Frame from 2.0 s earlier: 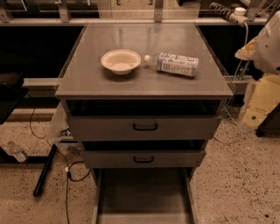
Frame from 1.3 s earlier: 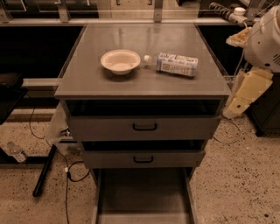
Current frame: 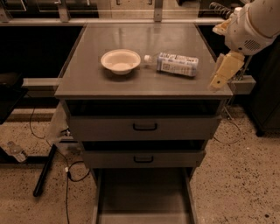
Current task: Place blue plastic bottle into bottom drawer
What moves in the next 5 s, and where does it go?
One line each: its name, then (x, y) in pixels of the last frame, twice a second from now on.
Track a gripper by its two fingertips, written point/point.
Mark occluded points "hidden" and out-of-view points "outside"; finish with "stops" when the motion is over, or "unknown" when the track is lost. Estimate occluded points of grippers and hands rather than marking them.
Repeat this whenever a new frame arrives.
gripper with yellow fingers: (214, 30)/(213, 88) (216, 24)/(212, 80) (217, 21)/(210, 73) (212, 31)/(206, 75) (202, 45)/(202, 82) (195, 37)/(194, 73) (195, 31)/(190, 68) (198, 31)/(190, 70) (198, 37)/(191, 74) (196, 42)/(191, 74) (194, 46)/(190, 71)

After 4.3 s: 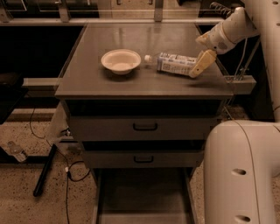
blue-labelled plastic bottle: (173, 63) (173, 63) (173, 62) (173, 61) (173, 61) (179, 61) (193, 61) (203, 63) (199, 65) (194, 68) (187, 71)
gripper with yellow fingers: (197, 40)/(191, 76) (195, 44)/(191, 72) (193, 48)/(190, 68) (192, 51)/(189, 66) (192, 51)/(189, 66) (198, 50)/(196, 65) (213, 47)/(210, 64) (223, 46)/(219, 63) (220, 50)/(216, 66) (216, 55)/(211, 71) (210, 60)/(206, 76)

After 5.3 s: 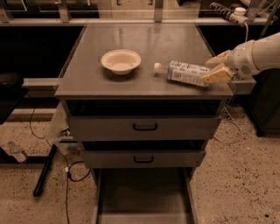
blue-labelled plastic bottle: (184, 73) (184, 73) (182, 72) (182, 72) (182, 72) (180, 73) (178, 73) (180, 75) (184, 81) (189, 100) (193, 118)
gripper with yellow fingers: (206, 63)/(203, 79) (206, 63)/(202, 79) (204, 62)/(199, 79) (200, 57)/(190, 91) (196, 60)/(187, 94) (193, 63)/(187, 89) (191, 66)/(186, 84) (193, 68)/(188, 87) (196, 73)/(191, 94) (200, 92)/(196, 116) (204, 110)/(200, 134)

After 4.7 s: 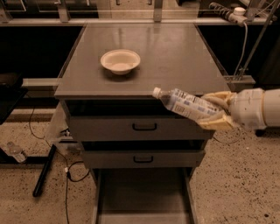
blue-labelled plastic bottle: (191, 106) (194, 124) (197, 142) (193, 146) (184, 165) (177, 183) (175, 186) (172, 187) (165, 191) (159, 193) (159, 193)
gripper with yellow fingers: (202, 98)/(198, 123) (205, 117)/(200, 140) (207, 135)/(203, 157) (204, 139)/(199, 161) (194, 158)/(190, 179) (186, 176)/(183, 196) (184, 180)/(182, 199) (181, 181)/(178, 200) (174, 185)/(171, 202) (168, 188)/(166, 204) (167, 188)/(164, 203)

